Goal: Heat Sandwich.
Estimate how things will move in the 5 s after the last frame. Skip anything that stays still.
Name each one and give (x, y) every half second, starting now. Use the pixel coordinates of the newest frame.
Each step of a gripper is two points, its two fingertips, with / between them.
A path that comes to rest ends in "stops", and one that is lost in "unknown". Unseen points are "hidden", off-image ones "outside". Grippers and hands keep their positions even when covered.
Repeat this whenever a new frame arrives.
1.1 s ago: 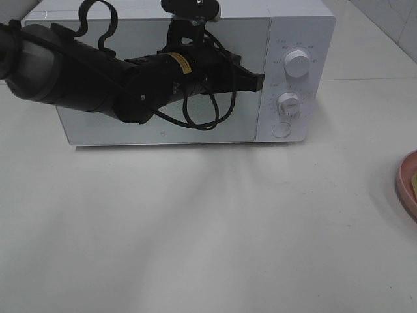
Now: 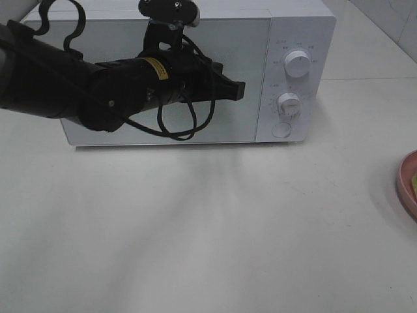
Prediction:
black robot gripper: (244, 89)/(225, 73) (237, 140)/(222, 117) (208, 178)/(200, 158) outside outside outside outside outside outside outside outside

